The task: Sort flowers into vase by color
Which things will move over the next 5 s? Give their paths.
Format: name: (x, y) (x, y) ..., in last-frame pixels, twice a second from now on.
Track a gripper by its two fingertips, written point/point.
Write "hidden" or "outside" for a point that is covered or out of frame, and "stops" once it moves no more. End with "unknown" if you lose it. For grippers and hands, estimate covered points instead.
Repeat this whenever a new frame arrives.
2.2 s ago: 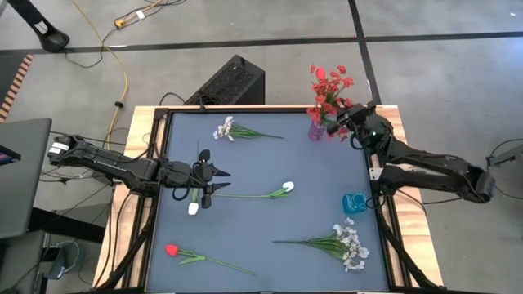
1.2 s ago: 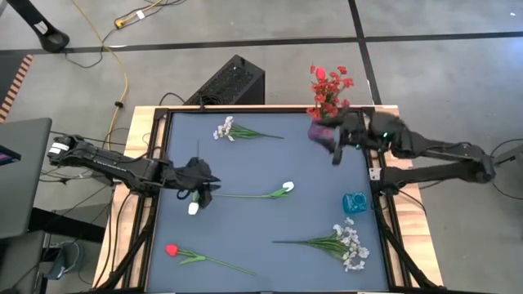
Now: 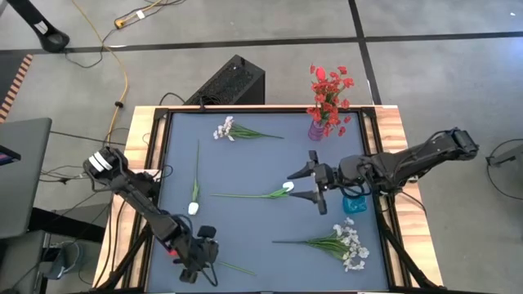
red tulip: (203, 258) hidden hidden (214, 238) (220, 233) (229, 226) (229, 226) (229, 226) (229, 227) (231, 232) (233, 237)
robot's left gripper: (213, 259)/(210, 266) (212, 258)/(210, 264) (211, 257)/(211, 257) (226, 237)/(226, 237) (237, 219)/(237, 219) (240, 216)/(240, 216) (240, 216)/(240, 216) (240, 216)/(240, 216) (240, 216)/(240, 216) (243, 215)/(244, 220) (238, 193)/(240, 200)
robot's right gripper: (290, 195)/(288, 179) (290, 209)/(287, 193) (291, 220)/(287, 203) (280, 236)/(276, 219) (275, 234)/(271, 219) (263, 222)/(262, 209) (260, 216)/(259, 205) (263, 212)/(262, 207) (263, 210)/(263, 208) (265, 220)/(265, 219) (269, 224)/(269, 223)

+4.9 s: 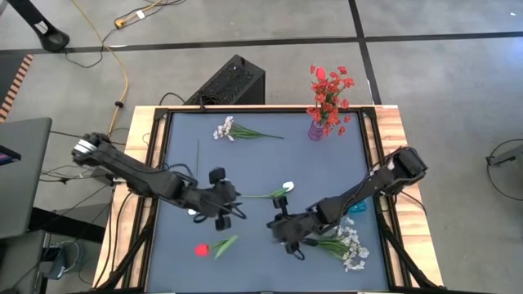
red tulip: (229, 241) (251, 220) (245, 183) (245, 176) (248, 177) (245, 178) (247, 177) (250, 173) (262, 155) (269, 123) (293, 113)
robot's left gripper: (241, 195)/(242, 202) (244, 194)/(244, 201) (244, 191)/(243, 199) (256, 183)/(256, 192) (265, 182)/(265, 190) (263, 180)/(263, 188) (263, 183)/(263, 185) (265, 180)/(265, 180) (268, 161)/(268, 161) (271, 128)/(271, 128) (300, 123)/(300, 123)
robot's right gripper: (268, 225)/(267, 224) (277, 225)/(276, 224) (274, 194)/(274, 193) (273, 190)/(273, 189) (273, 190)/(273, 190) (272, 190)/(273, 190) (272, 191)/(272, 190) (272, 191)/(272, 188) (269, 176)/(271, 168) (290, 174)/(294, 162) (308, 183)/(311, 173)

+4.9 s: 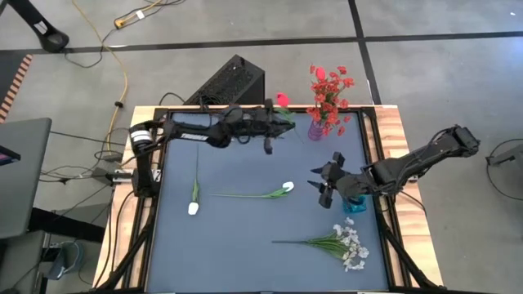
red tulip: (288, 114) (309, 109) (308, 99) (311, 103) (310, 103) (306, 98) (303, 93) (301, 91) stops
robot's left gripper: (295, 125)/(295, 125) (313, 114)/(313, 114) (310, 104)/(310, 104) (312, 106)/(312, 106) (312, 105)/(312, 105) (311, 107)/(311, 107) (308, 101)/(308, 101) stops
robot's right gripper: (308, 181)/(311, 171) (307, 184)/(311, 174) (308, 184)/(311, 173) (315, 164)/(320, 155) (323, 144)/(329, 136) (325, 139)/(331, 131) (322, 133)/(329, 125) (320, 128)/(326, 121) (317, 126)/(323, 119) (316, 124)/(321, 117) (314, 124)/(319, 118)

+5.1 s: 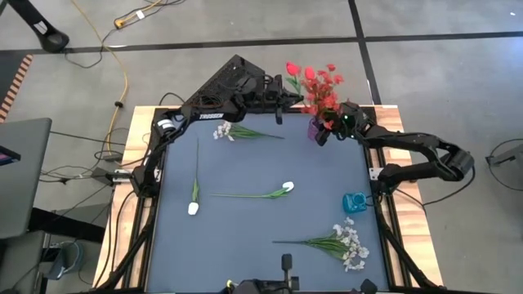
red tulip: (299, 87) (296, 84) (294, 81) (294, 82) (296, 86) (298, 89) (301, 97) stops
red tulip: (313, 92) (312, 93) (310, 94) (310, 95) (310, 95) (310, 95) (308, 97) stops
robot's left gripper: (303, 99)/(303, 99) (302, 100)/(302, 100) (298, 96)/(298, 96) (303, 99)/(303, 99) (304, 98)/(304, 98) (303, 100)/(303, 100) (306, 107)/(306, 107) (306, 110)/(306, 110) (304, 110)/(304, 111) (304, 107)/(304, 107) (304, 104)/(304, 104)

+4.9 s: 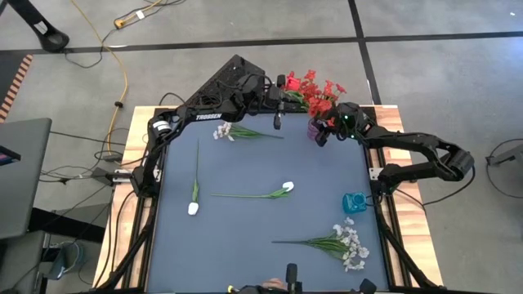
red tulip: (301, 98) (304, 102) (306, 105) (309, 102) (308, 100) (307, 100) (305, 100) (304, 100) (309, 101) (315, 102) (321, 103)
bunch of small red flowers: (320, 100) (320, 100) (320, 99) (320, 99) (320, 99) (319, 99) (319, 99) (319, 99) (321, 99) (326, 99) (332, 100)
red tulip: (305, 100) (305, 100) (305, 100) (305, 100) (305, 101) (309, 103) (314, 105) (318, 107) (322, 106) (328, 105) (331, 106)
robot's left gripper: (304, 104)/(304, 104) (307, 107)/(307, 107) (307, 109)/(307, 109) (309, 107)/(309, 107) (312, 109)/(312, 109) (317, 118)/(317, 118) (316, 119)/(317, 120) (309, 118)/(309, 123) (275, 129)/(275, 137) (254, 124)/(253, 132) (239, 129)/(240, 136)

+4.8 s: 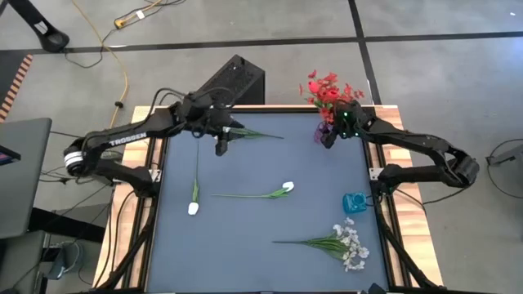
robot's right gripper: (319, 130)/(326, 121) (320, 130)/(327, 122) (325, 125)/(334, 116) (333, 127)/(341, 118) (333, 135)/(341, 127) (333, 141)/(340, 132) (338, 132)/(346, 123) (345, 128)/(353, 118) (344, 140)/(348, 128) (350, 130)/(354, 116) (340, 149)/(336, 134)

